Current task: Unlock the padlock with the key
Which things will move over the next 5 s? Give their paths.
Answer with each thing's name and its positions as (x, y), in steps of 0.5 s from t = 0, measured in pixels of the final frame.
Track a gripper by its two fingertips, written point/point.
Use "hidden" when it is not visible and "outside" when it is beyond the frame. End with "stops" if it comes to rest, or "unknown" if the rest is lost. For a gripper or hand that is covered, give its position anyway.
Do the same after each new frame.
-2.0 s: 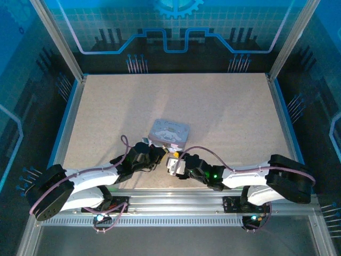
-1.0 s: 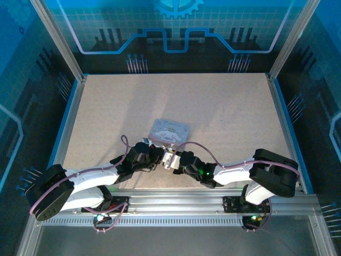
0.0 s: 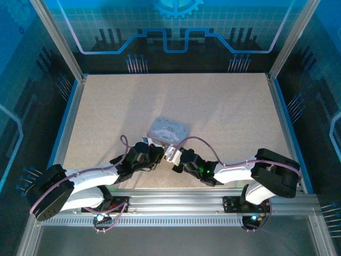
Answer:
robot's left gripper: (166, 152)/(166, 152) (166, 152)/(166, 152) (165, 153)/(166, 151) (162, 154)/(165, 149) (149, 154)/(155, 147) (140, 148)/(152, 140) (135, 147)/(149, 140) (136, 142)/(152, 134) (143, 137)/(157, 132) (145, 140)/(157, 135) (142, 148)/(153, 142)
robot's right gripper: (169, 153)/(169, 153) (169, 154)/(169, 153) (168, 154)/(169, 154) (169, 155)/(170, 155) (170, 157)/(170, 157) (170, 159)/(170, 159) (170, 158)/(170, 158) (170, 158)/(174, 157) (169, 155)/(176, 153) (173, 150)/(180, 147) (172, 145)/(178, 142)

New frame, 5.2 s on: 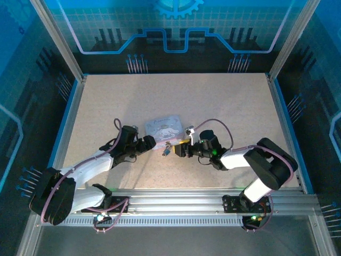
small blue padlock with key: (167, 151) (167, 151) (167, 151) (166, 151) (166, 150) (166, 150) (166, 150) (166, 149) (167, 149) (169, 146) (171, 143)
robot's right gripper: (174, 147)/(180, 143) (169, 152)/(176, 148) (164, 151)/(172, 148) (163, 150)/(169, 147) (164, 149)/(168, 147) (164, 148)/(168, 146) (166, 147)/(168, 146) (168, 146)/(168, 145) (169, 145)/(170, 145) (171, 143)/(172, 143) (174, 140)/(174, 140)

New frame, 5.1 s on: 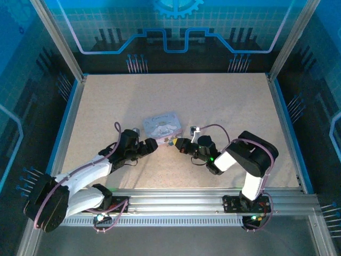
small blue padlock with key: (171, 142) (180, 148) (192, 161) (198, 170) stops
robot's left gripper: (144, 151)/(155, 145) (139, 150)/(151, 143) (137, 150)/(150, 143) (137, 150)/(150, 143) (138, 151)/(152, 144) (138, 147)/(152, 141) (127, 141)/(144, 134) (113, 129)/(133, 127) (109, 128)/(129, 128) (113, 124)/(132, 126) (113, 122)/(131, 124)
robot's right gripper: (174, 140)/(175, 140) (182, 142)/(182, 142) (194, 159)/(195, 159) (200, 166)/(200, 166) (199, 166)/(200, 166) (201, 158)/(205, 158) (210, 143)/(218, 143) (223, 132)/(240, 131) (226, 125)/(243, 124) (221, 123)/(239, 121) (220, 118)/(238, 116)

